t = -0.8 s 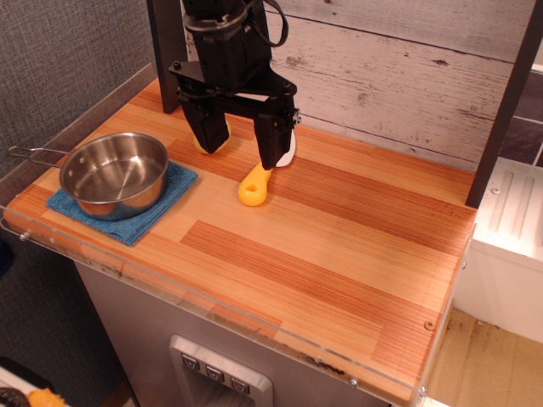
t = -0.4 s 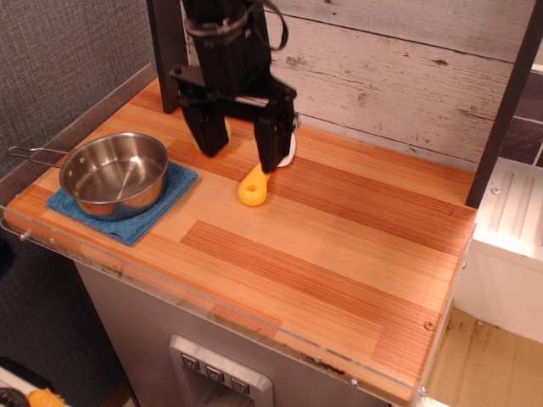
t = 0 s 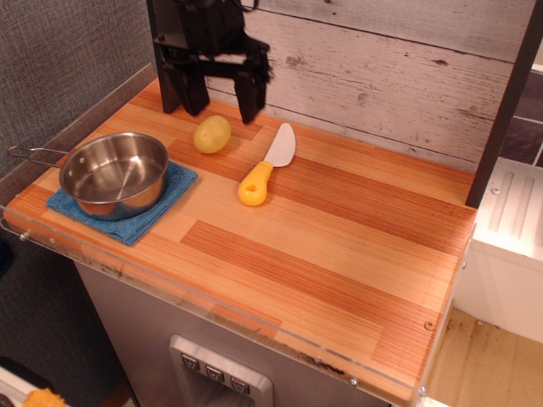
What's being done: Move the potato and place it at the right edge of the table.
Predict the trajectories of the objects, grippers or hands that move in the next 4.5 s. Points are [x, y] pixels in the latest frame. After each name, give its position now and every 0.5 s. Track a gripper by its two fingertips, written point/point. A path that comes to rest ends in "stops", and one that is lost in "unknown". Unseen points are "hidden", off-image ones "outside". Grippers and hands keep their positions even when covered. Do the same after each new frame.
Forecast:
yellow potato: [212, 135] [212, 135] [218, 135] [214, 136] [214, 122] [234, 159] [275, 215] [322, 256] [329, 263] [321, 257]
black robot gripper: [194, 115]/[248, 124] [193, 121]/[244, 132] [191, 130]/[240, 142] [192, 136]/[230, 147] [193, 124]/[231, 132] [212, 160]/[254, 170] [250, 215]/[295, 231] [296, 254]/[342, 276] [298, 261]/[351, 285] [289, 230]/[350, 256]

